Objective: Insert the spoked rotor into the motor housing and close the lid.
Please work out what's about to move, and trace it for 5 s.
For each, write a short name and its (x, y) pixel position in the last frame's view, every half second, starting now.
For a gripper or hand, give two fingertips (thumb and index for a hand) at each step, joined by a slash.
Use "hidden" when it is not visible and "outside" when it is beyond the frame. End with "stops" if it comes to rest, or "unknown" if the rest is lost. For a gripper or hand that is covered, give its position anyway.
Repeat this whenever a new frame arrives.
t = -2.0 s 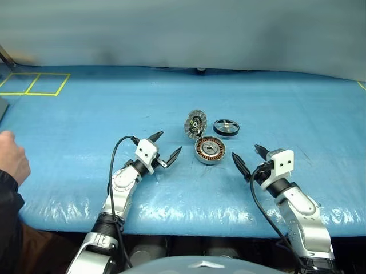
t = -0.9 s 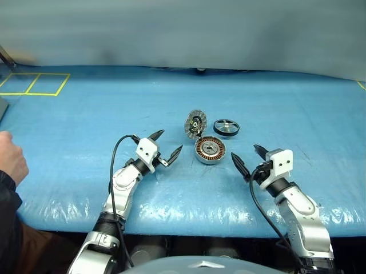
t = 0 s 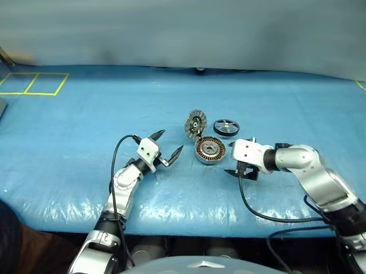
motor housing with attached lid: (206, 140) (208, 141) (190, 131) (176, 129) (170, 128) (170, 128) (170, 128) (169, 127) (168, 126) (168, 125) (175, 124)
left gripper: (165, 130)/(184, 145) (166, 132)/(184, 147) (167, 132)/(184, 148) (163, 134)/(180, 151) (170, 147)/(182, 168) (187, 121)/(188, 148) (185, 124)/(186, 136) (175, 125)/(180, 135) (174, 126)/(178, 134) (175, 126)/(180, 133) (177, 126)/(182, 135)
right gripper: (224, 170)/(228, 145) (216, 163)/(219, 140) (216, 160)/(219, 139) (211, 165)/(217, 142) (210, 168)/(223, 147) (215, 167)/(230, 148) (217, 166)/(232, 147) (216, 166)/(232, 145) (215, 166)/(230, 145) (214, 164)/(230, 144) (216, 165)/(233, 145)
hand on the right: outside (204, 94)/(200, 80) (174, 119)/(173, 111) (207, 76)/(198, 76) outside outside outside outside outside outside outside

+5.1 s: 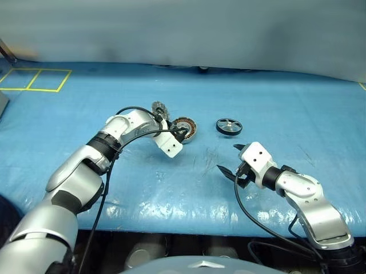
motor housing with attached lid: (177, 124) (201, 138) (189, 154) (187, 158) (185, 157) (183, 157) (176, 156) (168, 157) stops
small dark washer: hidden (259, 150) (259, 149) (259, 149) (255, 148) (252, 146) (251, 146) (250, 146) (250, 146) (250, 146) hidden
spoked rotor: (229, 127) (228, 126) (227, 126) (227, 126) (224, 125) (221, 125) stops
left gripper: (177, 127)/(182, 136) (196, 143)/(193, 152) (186, 156)/(177, 164) (193, 155)/(174, 163) (180, 143)/(166, 159) (161, 129)/(157, 153) (157, 136)/(164, 159) (157, 151)/(169, 170) (154, 151)/(166, 171) (154, 153)/(163, 174) (154, 155)/(162, 176)
right gripper: (217, 165)/(233, 146) (227, 175)/(246, 158) (229, 173)/(250, 158) (226, 170)/(248, 155) (226, 165)/(248, 150) (226, 160)/(249, 146) (235, 156)/(259, 147) (243, 154)/(268, 151) (239, 155)/(264, 151) (232, 155)/(254, 148) (220, 164)/(231, 151)
hand on the left: outside outside outside outside outside outside outside (1, 118)/(25, 133) (0, 123)/(22, 135) (0, 140)/(6, 145) outside

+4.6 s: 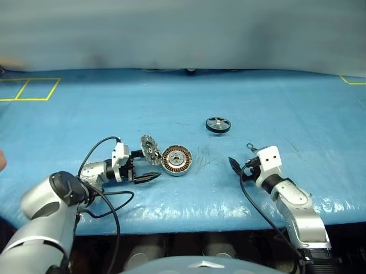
motor housing with attached lid: (169, 158) (169, 158) (169, 158) (167, 157) (168, 157) (168, 157) (168, 157) (175, 158) (186, 152) (192, 144) (191, 145)
left gripper: (153, 152)/(162, 174) (154, 155)/(162, 177) (156, 158)/(163, 181) (156, 159)/(163, 182) (157, 159)/(164, 182) (157, 159)/(164, 182) (158, 160)/(165, 182) (159, 160)/(166, 182) (160, 160)/(166, 183) (159, 160)/(165, 183) (157, 161)/(163, 184)
right gripper: (229, 157)/(250, 148) (217, 166)/(226, 152) (206, 174)/(202, 155) (197, 173)/(187, 153) (192, 169)/(183, 149) (187, 168)/(179, 152) (182, 167)/(176, 157) (185, 169)/(181, 160) (183, 167)/(186, 158) (174, 162)/(184, 151) (172, 161)/(184, 148)

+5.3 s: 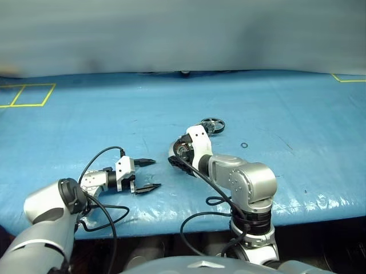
motor housing with attached lid: (188, 144) (168, 146) (165, 147) (171, 147) stops
small dark washer: (244, 145) (243, 145) (240, 144) hidden (247, 147) (248, 147) hidden (180, 151) (170, 158) stops
left gripper: (156, 162)/(161, 184) (155, 162)/(160, 185) (144, 164)/(149, 187) (142, 156)/(149, 178) (147, 153)/(156, 173) (154, 154)/(162, 175) (155, 154)/(163, 175) (155, 155)/(164, 176) (153, 157)/(161, 179) stops
right gripper: (169, 159)/(182, 145) (158, 162)/(175, 150) (169, 152)/(186, 148) (208, 149)/(229, 142) (239, 149)/(259, 145) (240, 148)/(253, 143) (242, 151)/(249, 147) (178, 153)/(182, 148) (169, 159)/(173, 154) stops
hand on the left: outside outside outside outside (2, 126)/(12, 133) (11, 117)/(26, 133) outside outside outside outside outside

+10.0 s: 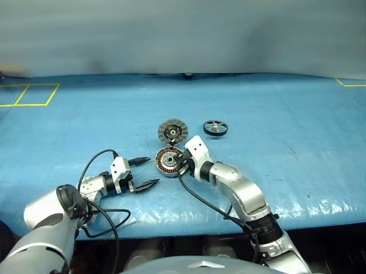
spoked rotor: (216, 128) (216, 128) (216, 128) (216, 128) (216, 128) (216, 128) (216, 128) (217, 128) (217, 130) (214, 134) (208, 143)
right gripper: (173, 156)/(176, 155) (169, 159)/(173, 156) (169, 159)/(173, 156) (169, 159)/(172, 157) (168, 160)/(171, 157) (168, 161)/(171, 158) (194, 146)/(198, 144) (218, 130)/(222, 124) (216, 135)/(220, 130) (213, 139)/(218, 134) (208, 149)/(211, 144)

